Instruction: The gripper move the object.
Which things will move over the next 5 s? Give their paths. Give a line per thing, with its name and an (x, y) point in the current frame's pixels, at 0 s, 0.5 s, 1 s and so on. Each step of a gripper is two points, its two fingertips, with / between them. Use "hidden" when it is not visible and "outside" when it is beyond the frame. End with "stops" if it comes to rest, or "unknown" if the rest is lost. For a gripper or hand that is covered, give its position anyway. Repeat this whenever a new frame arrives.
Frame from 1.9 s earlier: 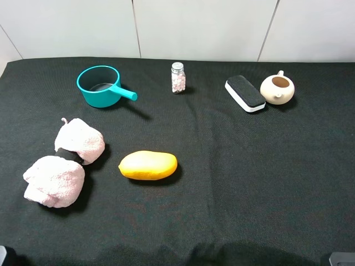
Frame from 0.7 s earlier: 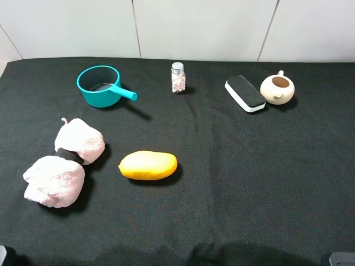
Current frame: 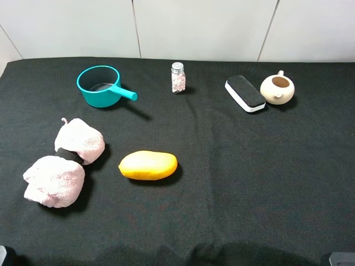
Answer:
black robot gripper: outside outside outside (348, 54)/(354, 44) (328, 35)/(353, 25) (306, 37)/(342, 27) (288, 42)/(327, 33) (266, 55)/(301, 45) (241, 60)/(272, 48) (212, 62)/(242, 50) (183, 62)/(211, 50)

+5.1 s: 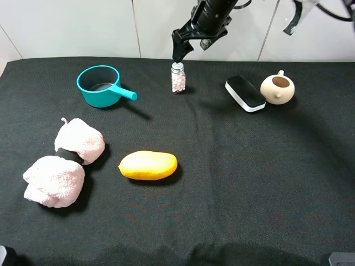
black robot gripper: (176, 62)/(204, 49) (173, 70)/(200, 58) (168, 71)/(195, 59) (164, 73)/(190, 62) (162, 79)/(188, 67) (165, 87)/(190, 75) (166, 91)/(191, 79) (167, 91)/(191, 79) (167, 91)/(190, 79) (166, 90)/(189, 79) (170, 89)/(185, 82)

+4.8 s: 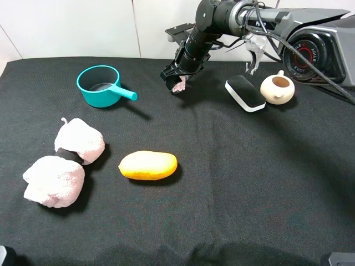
small glass bottle of pink pills: (178, 78) (179, 78) (180, 78) (180, 78) (185, 68) (192, 56) (202, 42) (222, 27) (281, 26) (319, 51) (346, 75)
black robot gripper: (169, 90)/(185, 81) (171, 89)/(184, 82) (171, 89)/(184, 83) (172, 89)/(184, 83) (176, 80)/(189, 73) (182, 68)/(196, 61) (190, 55)/(206, 48) (207, 40)/(226, 33) (260, 38)/(280, 32) (297, 62)/(317, 57) (324, 84)/(343, 81)

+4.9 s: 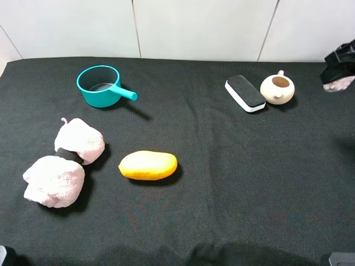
small glass bottle of pink pills: (344, 73) (349, 79) (345, 85) (328, 90) (314, 95) (307, 99) (300, 101) (297, 105) (293, 104) stops
black robot gripper: (323, 83)/(342, 79) (327, 88)/(346, 85) (324, 94)/(342, 90) (310, 99)/(327, 96) (299, 105)/(315, 101) (292, 108)/(307, 105) (285, 111)/(300, 107) (282, 114)/(297, 111) (279, 114)/(294, 110) stops

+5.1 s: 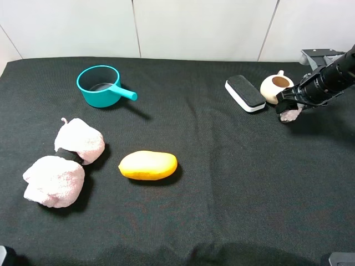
black robot gripper: (277, 114)/(297, 110) (271, 114)/(304, 108) (288, 105)/(323, 100) (305, 96)/(341, 91) (318, 89)/(354, 85) outside outside outside outside outside outside

